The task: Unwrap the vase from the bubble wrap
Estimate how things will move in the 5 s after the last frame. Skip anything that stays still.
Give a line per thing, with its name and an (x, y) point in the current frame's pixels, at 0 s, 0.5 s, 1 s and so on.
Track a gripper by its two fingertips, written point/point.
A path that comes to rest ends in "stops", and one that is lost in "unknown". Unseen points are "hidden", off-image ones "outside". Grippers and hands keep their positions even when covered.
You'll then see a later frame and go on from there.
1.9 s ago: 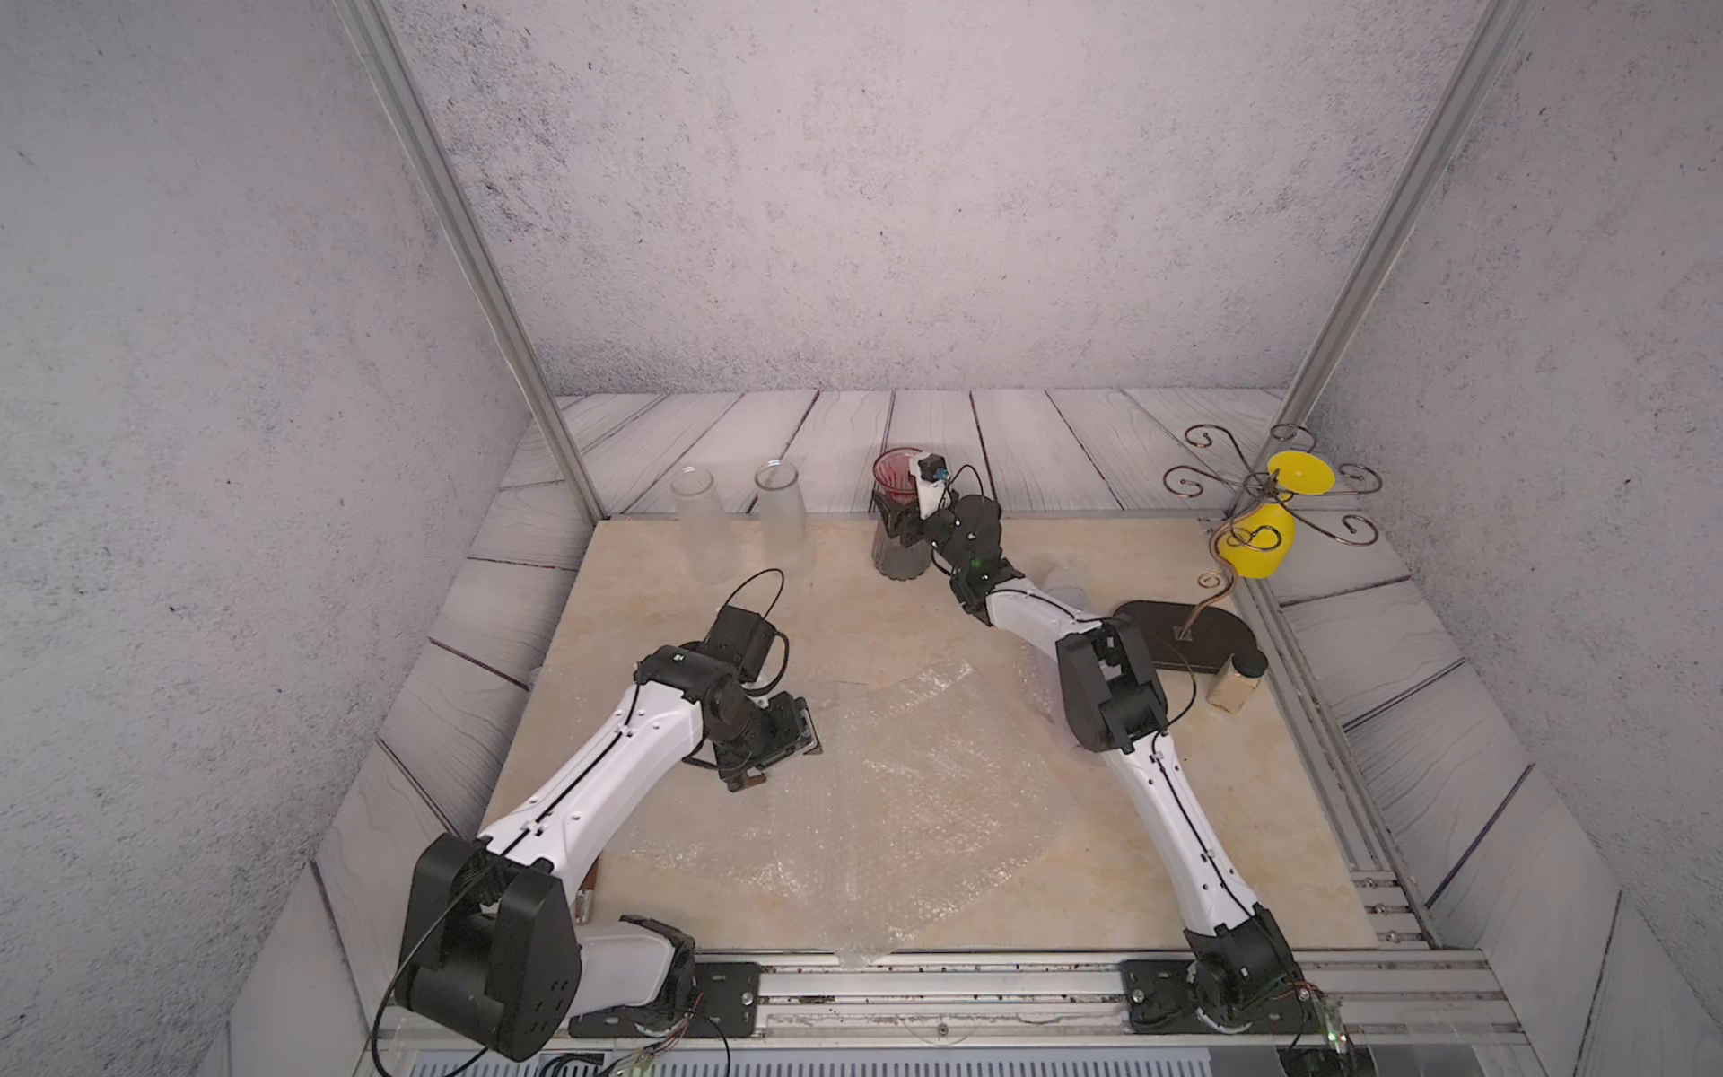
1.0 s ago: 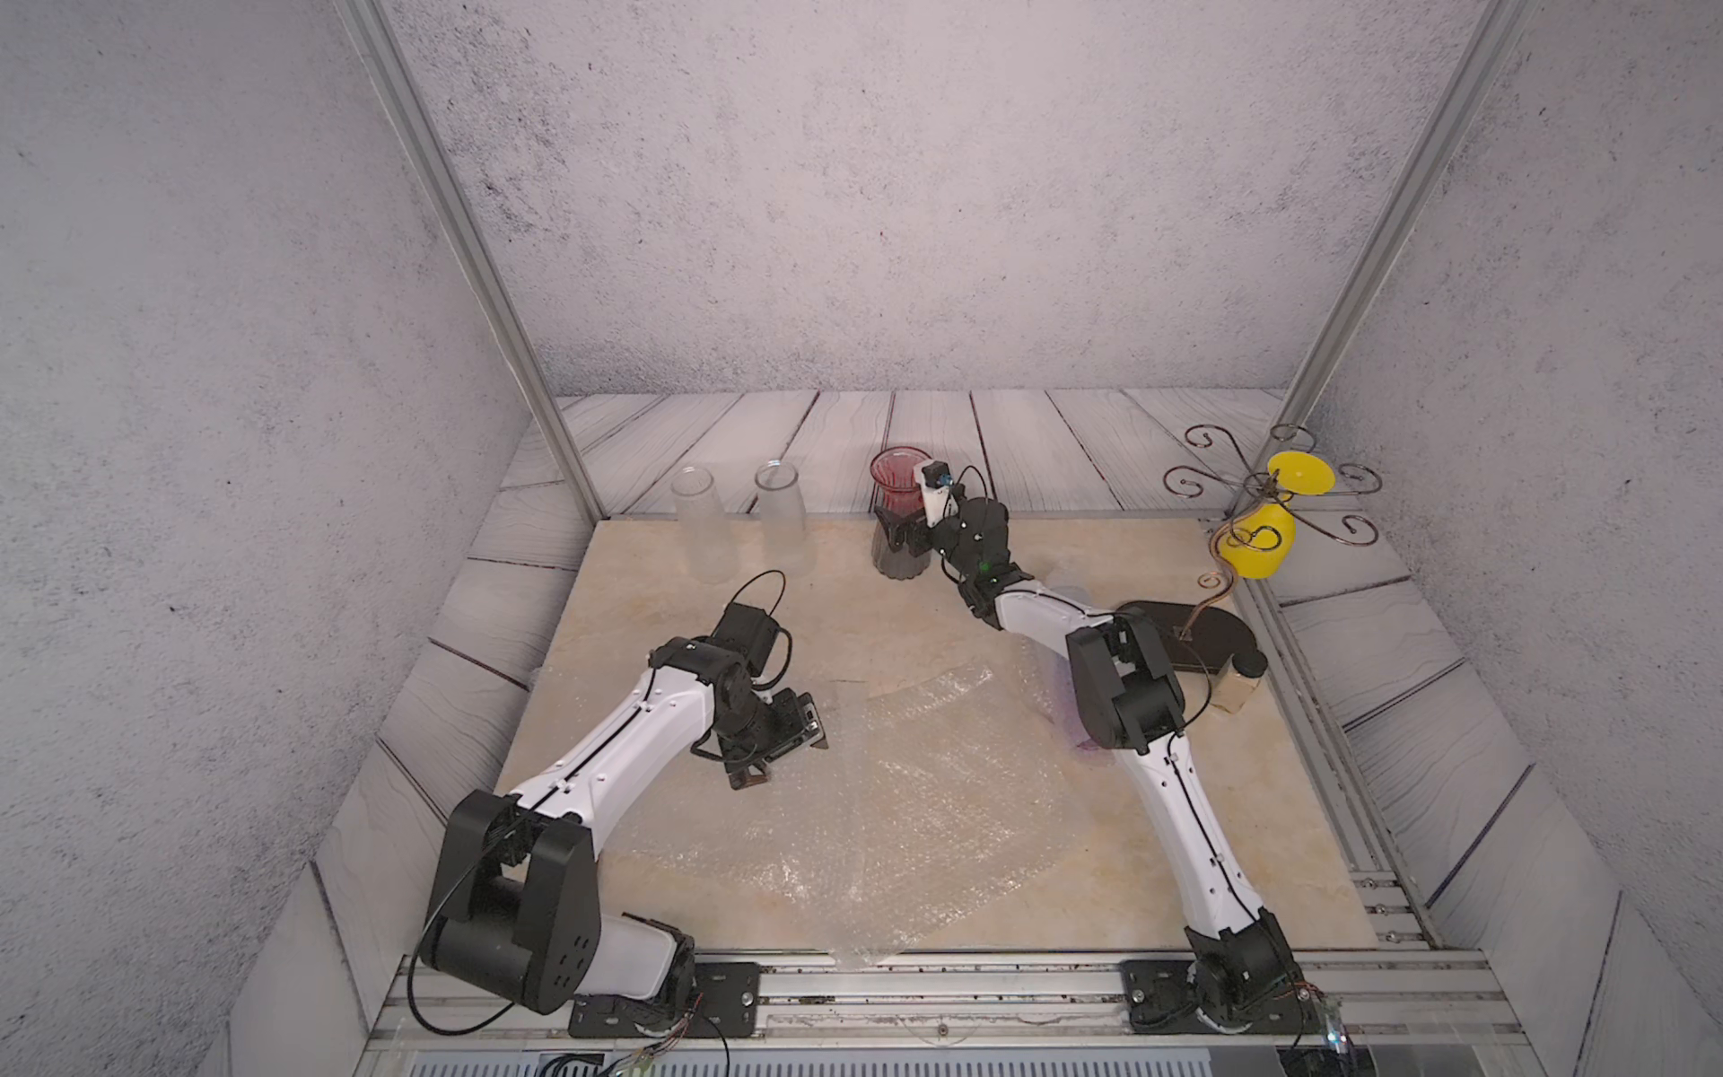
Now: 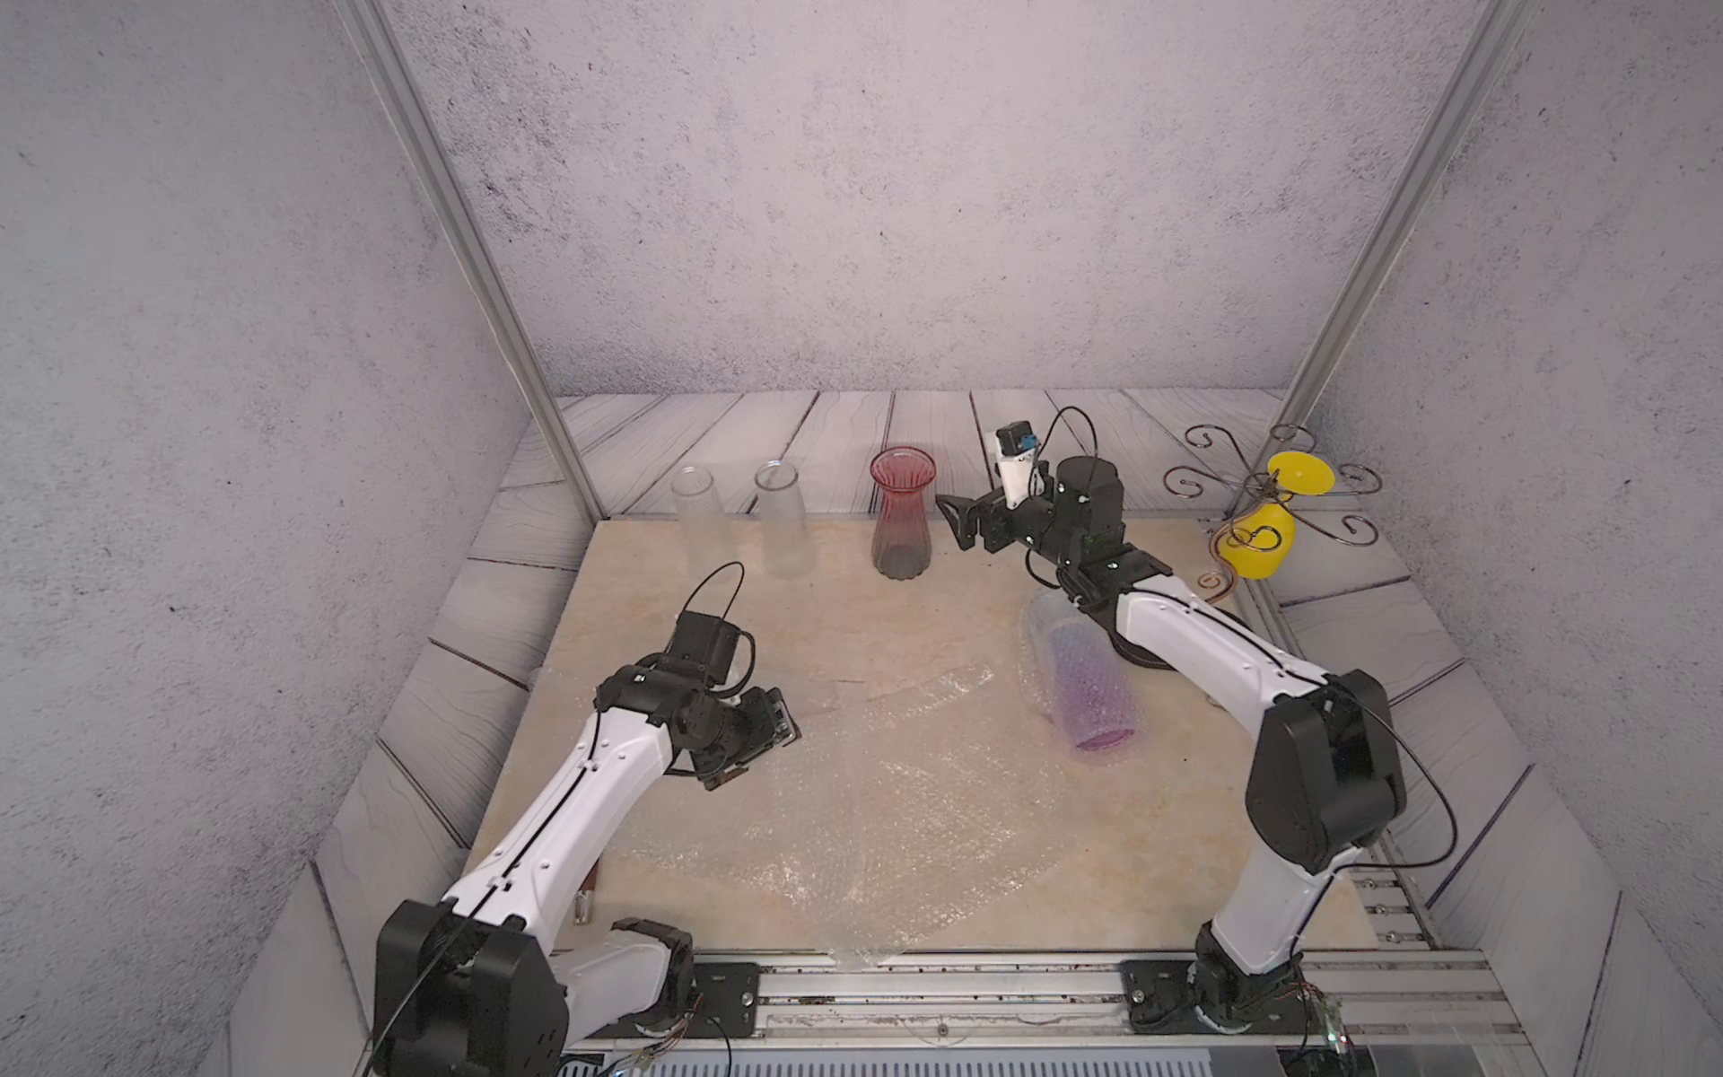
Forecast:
blue and purple glass vase: (1082, 673) (1082, 673) (1082, 673) (1082, 673) (1082, 673) (1082, 673) (1082, 673) (1082, 673) (1082, 673) (1077, 675) (1052, 695)
clear bubble wrap sheet: (875, 802) (875, 802) (857, 778) (773, 744) (724, 733) stops
clear bubble wrap sheet: (1080, 668) (1080, 668) (1080, 668) (1080, 668) (1080, 668) (1080, 668) (1080, 668) (1080, 668) (1077, 668) (1071, 670) (1047, 690)
robot's left gripper: (749, 765)/(798, 735) (765, 837)/(819, 808) (798, 801)/(800, 800) (690, 739)/(692, 738) (621, 758)/(657, 741) (612, 687)/(672, 668) (783, 701)/(833, 699) (866, 662)/(907, 653) (878, 664)/(917, 653) (873, 676)/(912, 664) (869, 706)/(908, 698)
robot's right gripper: (937, 497)/(992, 468) (989, 583)/(1044, 556) (1003, 624)/(1057, 593) (1028, 623)/(1092, 602) (1049, 655)/(1118, 635) (1058, 676)/(1127, 663) (1083, 688)/(1154, 680) (1079, 686)/(1146, 684) (1063, 690)/(1126, 688) (1056, 692)/(1117, 692) (1032, 711)/(1089, 716)

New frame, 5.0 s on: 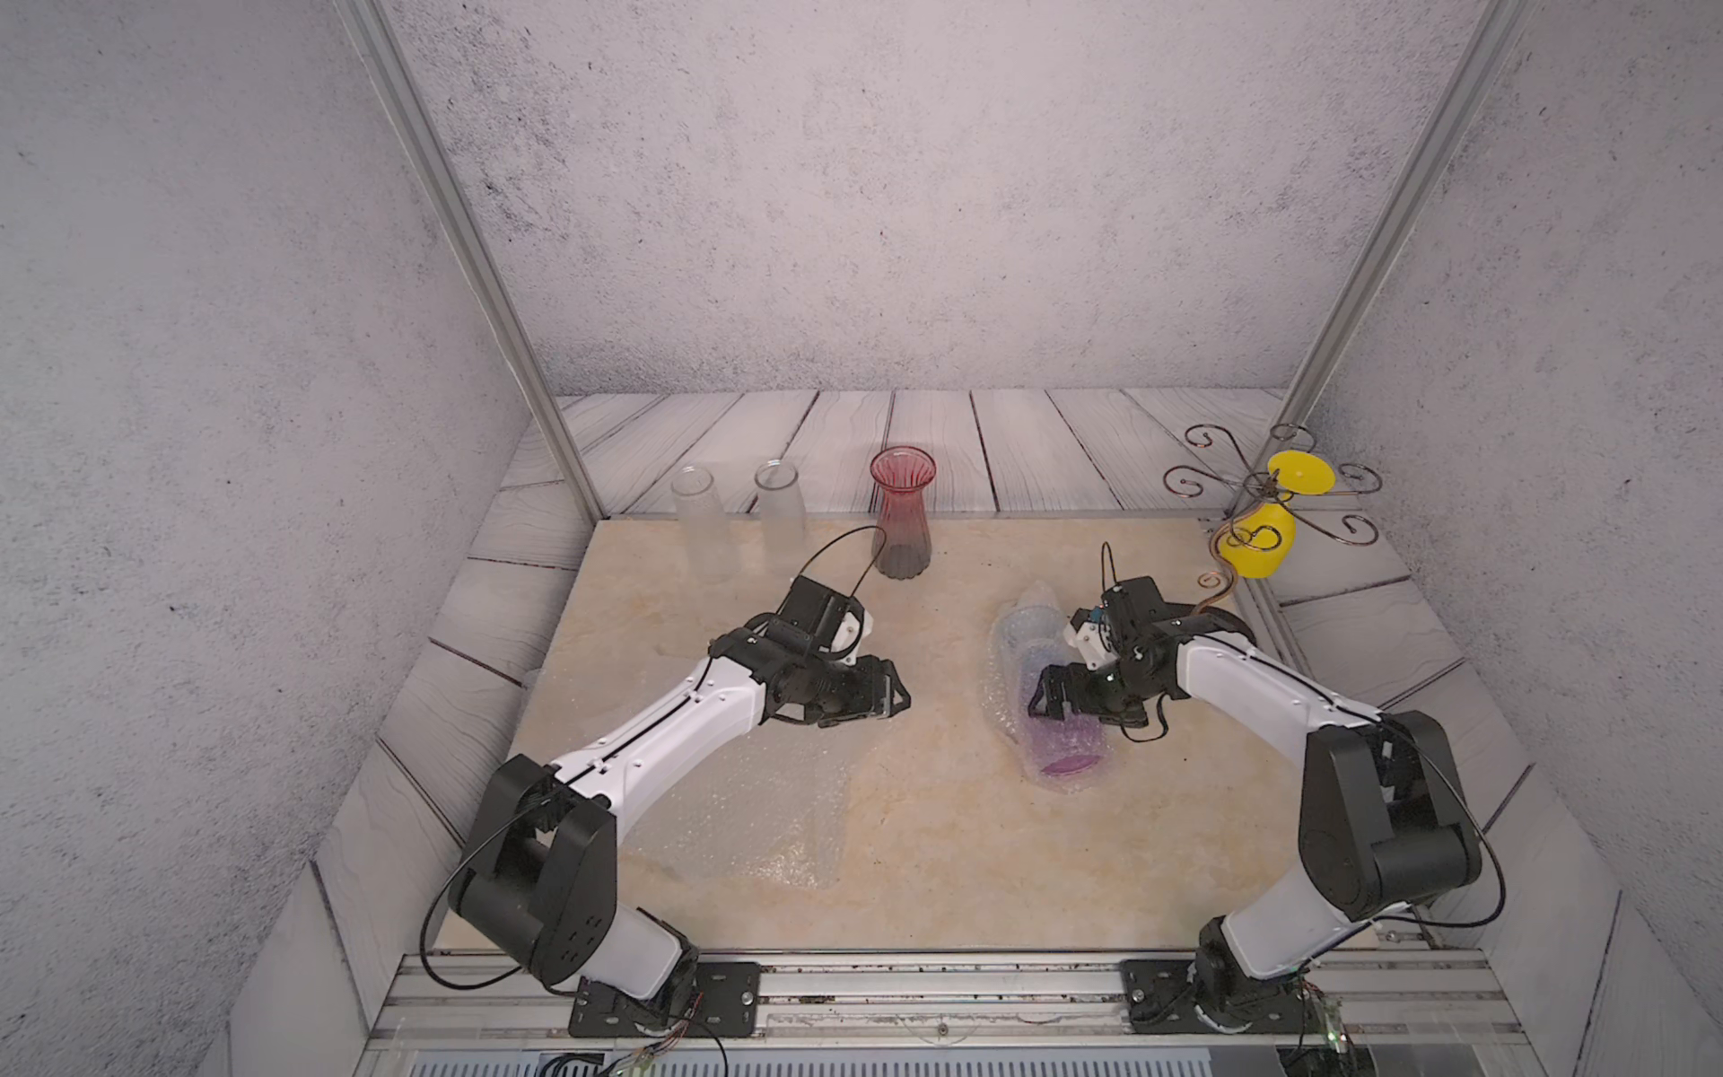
blue and purple glass vase: (1050, 697) (1041, 710) (1032, 720) (1033, 722) (1034, 722) (1034, 722) (1034, 722) (1017, 725) (999, 751) stops
clear bubble wrap sheet: (1044, 692) (1035, 704) (1028, 715) (1031, 716) (1031, 716) (1031, 716) (1029, 716) (1013, 722) (996, 749) stops
robot's left gripper: (871, 709)/(909, 702) (916, 755)/(954, 759) (950, 777)/(986, 780) (965, 783)/(999, 785) (975, 785)/(1008, 788) (987, 793)/(1002, 794) (983, 797)/(984, 797) (944, 793)/(945, 793) (938, 826)/(950, 829) (890, 808)/(909, 810) (936, 673)/(956, 673)
robot's right gripper: (1030, 713)/(1087, 719) (1025, 735)/(1083, 743) (1038, 770)/(1099, 775) (1042, 779)/(1088, 781) (1065, 780)/(1072, 780) (1069, 780)/(1072, 780) (1074, 778)/(1075, 778) (1062, 765)/(1103, 764) (1031, 708)/(1091, 705) (1012, 697)/(1072, 691) (1008, 698)/(1057, 695)

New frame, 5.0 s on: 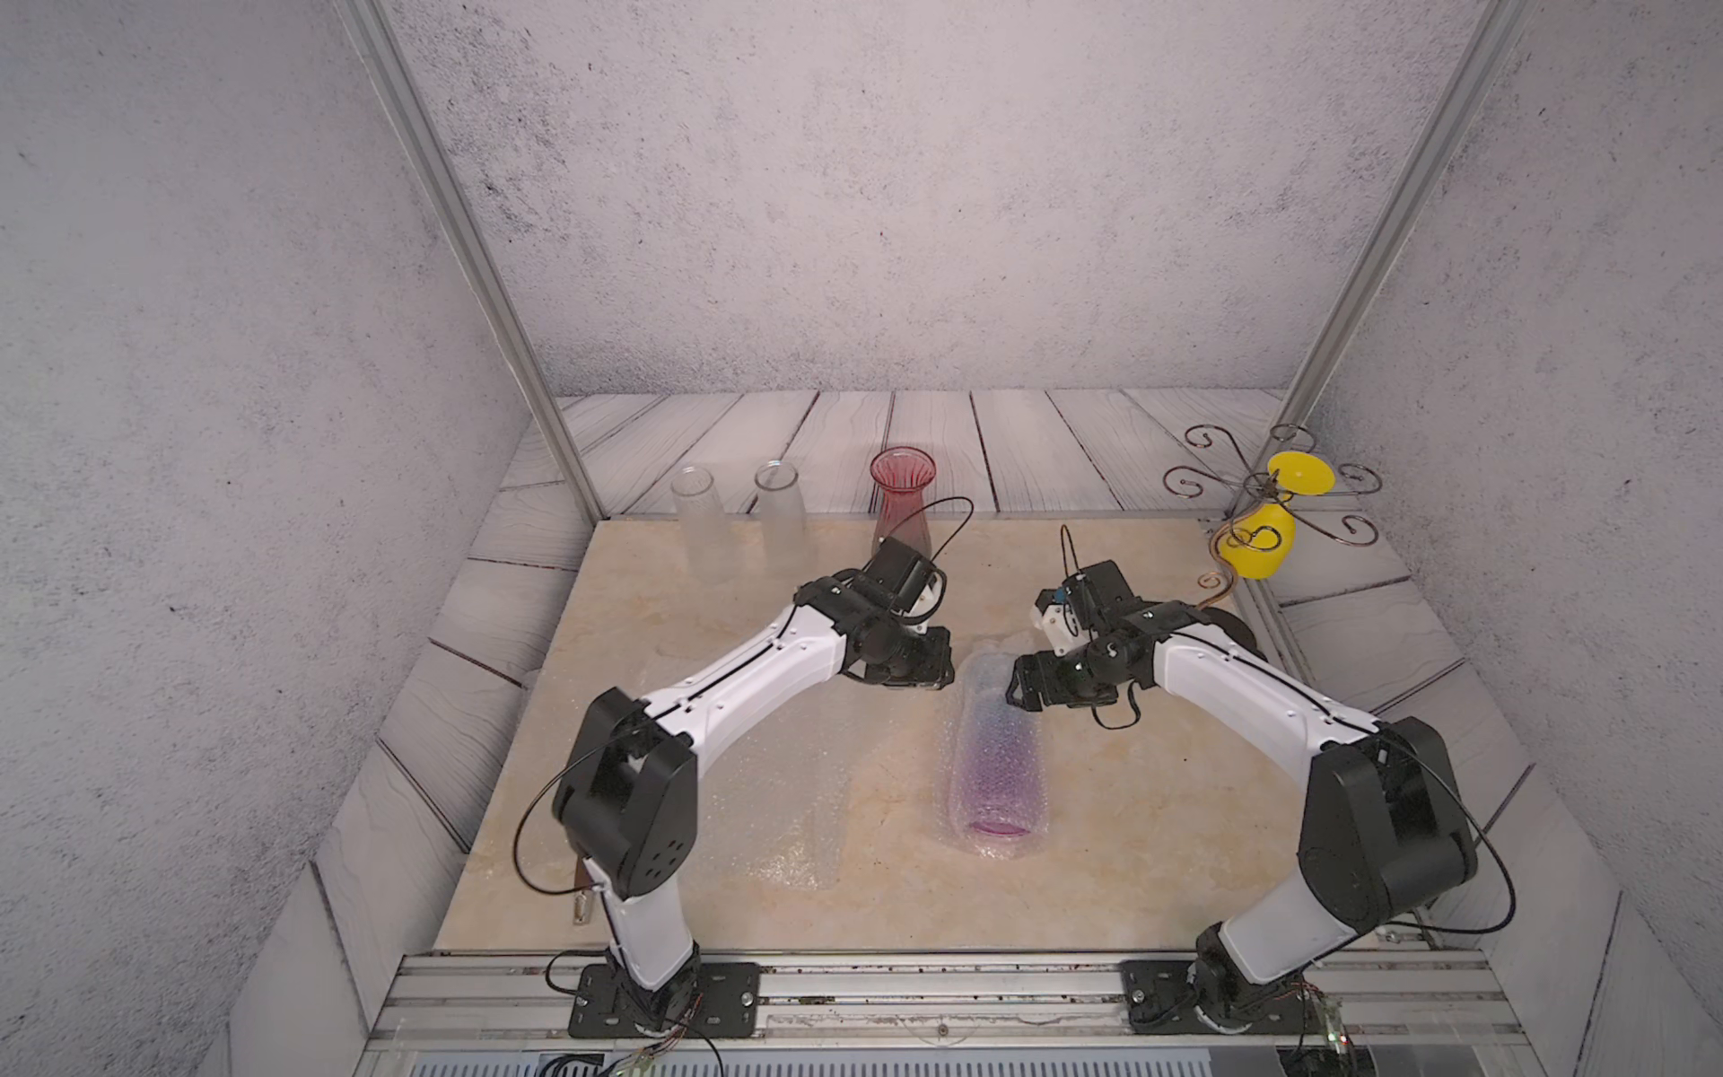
robot's left gripper: (933, 677)/(953, 677) (944, 679)/(962, 680) (962, 678)/(964, 678) (935, 679)/(936, 679) (924, 680)/(925, 680) (898, 683)/(899, 683) (888, 683)/(889, 682) (893, 699)/(894, 699) (878, 710)/(881, 709) (833, 707)/(877, 700) (820, 744)/(863, 737)
robot's right gripper: (1008, 698)/(1057, 695) (1009, 702)/(1051, 700) (1014, 705)/(1043, 703) (1023, 703)/(1025, 703) (1032, 703)/(1033, 702) (1060, 711)/(1062, 710) (1053, 715)/(1095, 707) (1023, 689)/(1082, 660) (986, 719)/(1044, 688) (962, 718)/(1019, 691) (926, 699)/(982, 681)

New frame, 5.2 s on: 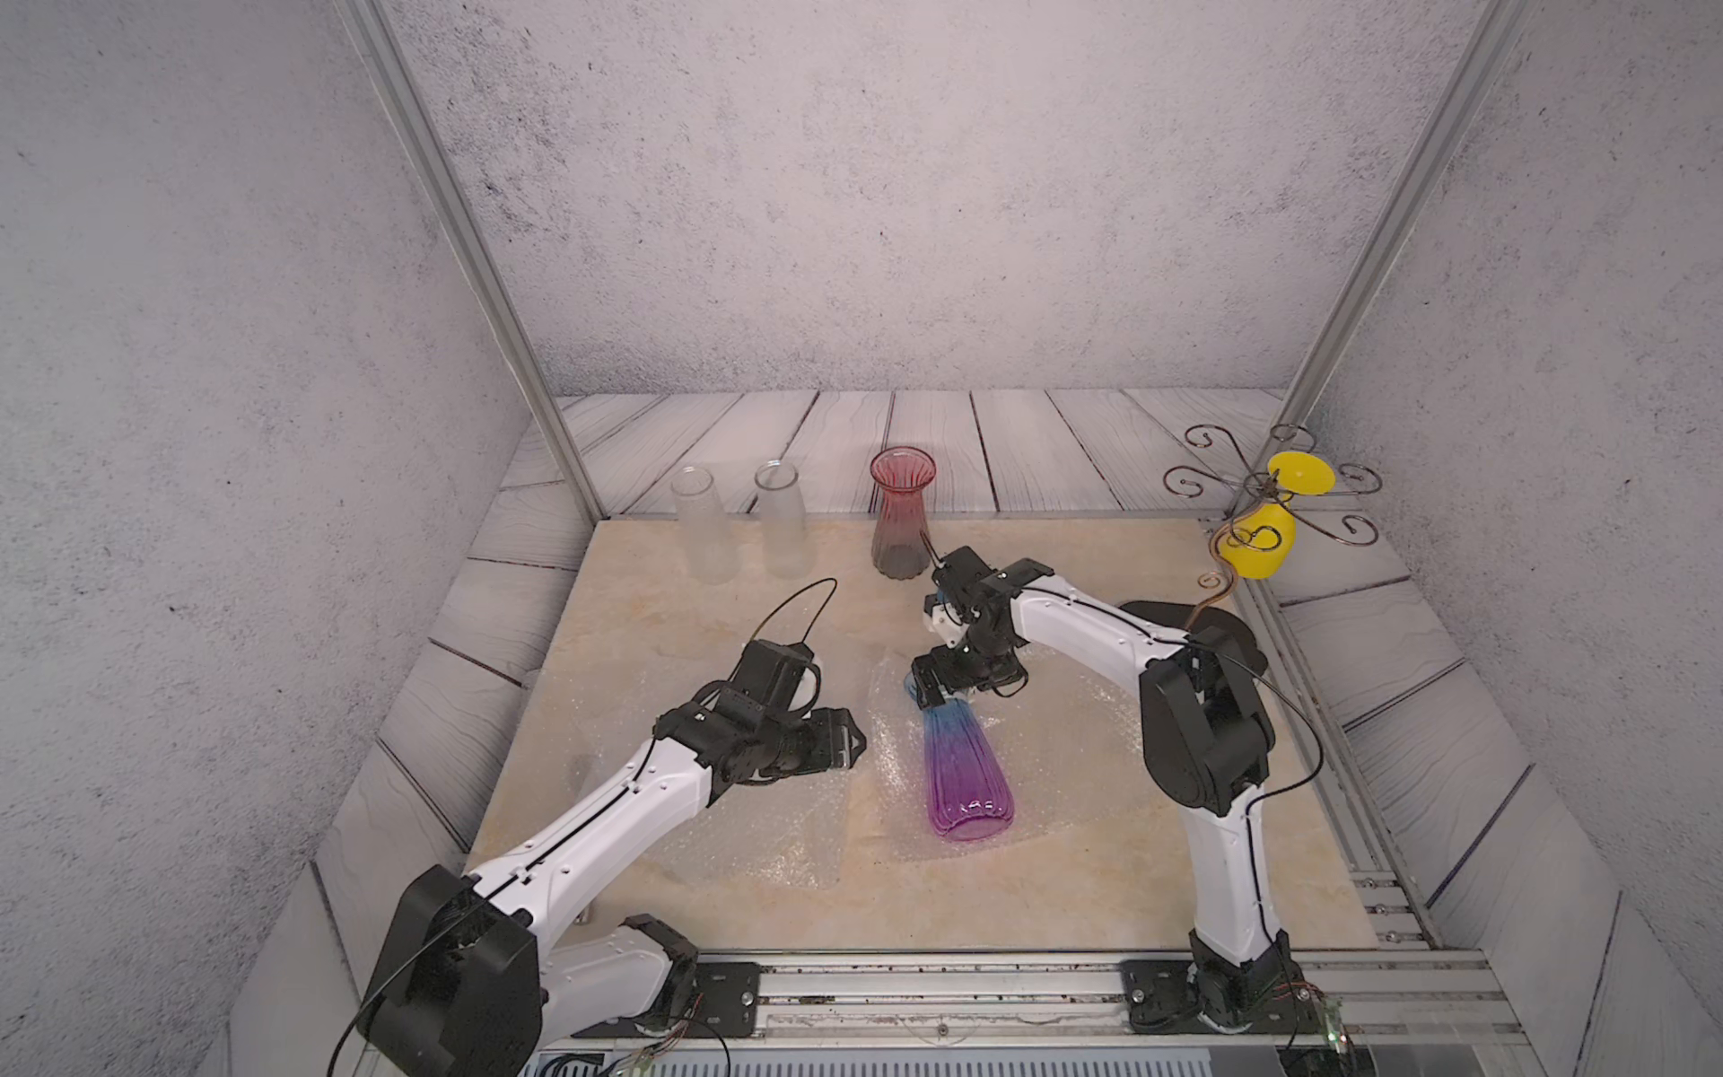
blue and purple glass vase: (961, 759) (980, 757) (1003, 751) (1023, 740) (1022, 690) (1009, 629) (994, 564) (985, 524) stops
robot's left gripper: (821, 750)/(864, 742) (824, 751)/(866, 742) (820, 763)/(861, 753) (816, 765)/(858, 755) (813, 774)/(854, 763) (807, 801)/(847, 789) (799, 806)/(841, 790) stops
robot's right gripper: (923, 704)/(978, 687) (930, 715)/(979, 702) (948, 725)/(988, 711) (959, 704)/(999, 685) (966, 666)/(1003, 640) (968, 557)/(1008, 539) (956, 489)/(994, 477) (961, 493)/(997, 481) (960, 490)/(995, 476) (966, 496)/(1018, 476) (975, 534)/(1026, 512)

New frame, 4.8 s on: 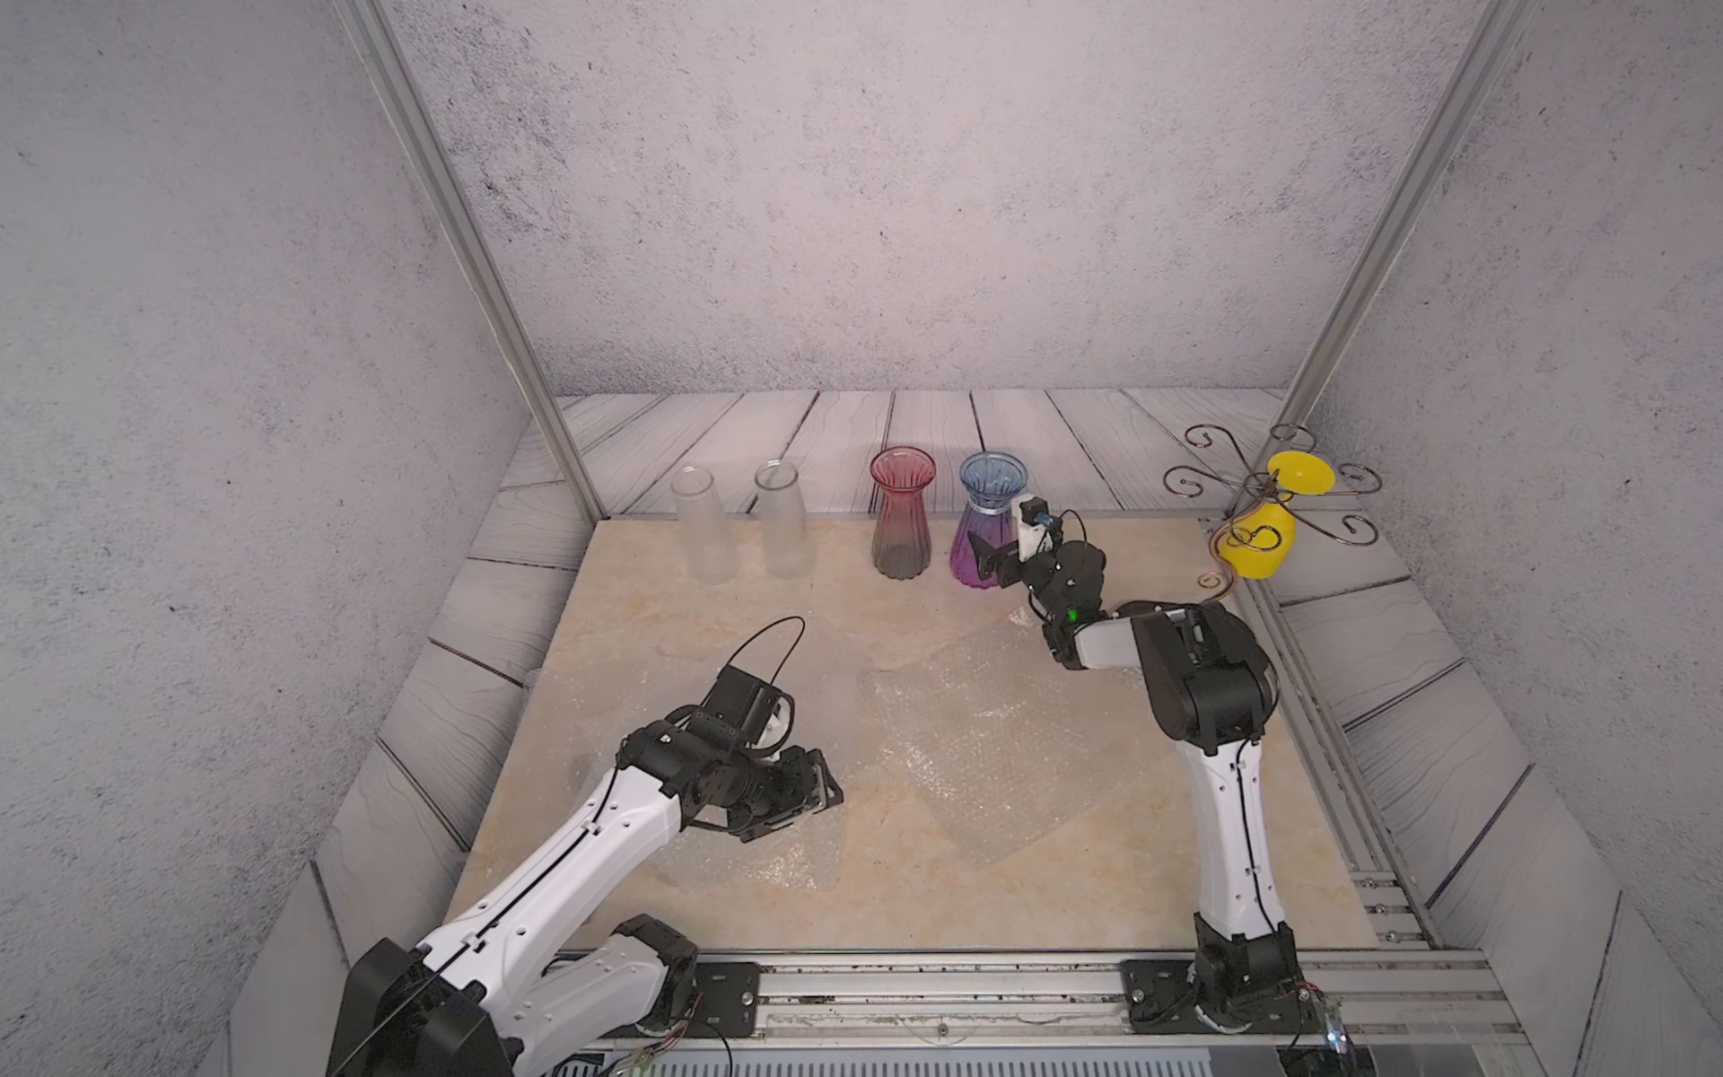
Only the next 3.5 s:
robot's left gripper: (793, 818)/(840, 797) (784, 808)/(832, 788) (746, 778)/(809, 761) (697, 736)/(774, 724) (652, 715)/(731, 703) (630, 685)/(703, 674) (633, 668)/(701, 655) (638, 668)/(706, 657)
robot's right gripper: (969, 530)/(1019, 508) (987, 530)/(1043, 507) (1060, 598)/(1131, 580) (1102, 694)/(1172, 685) (1122, 673)/(1188, 675) (1137, 658)/(1202, 666) (1126, 641)/(1192, 647) (1127, 645)/(1193, 651)

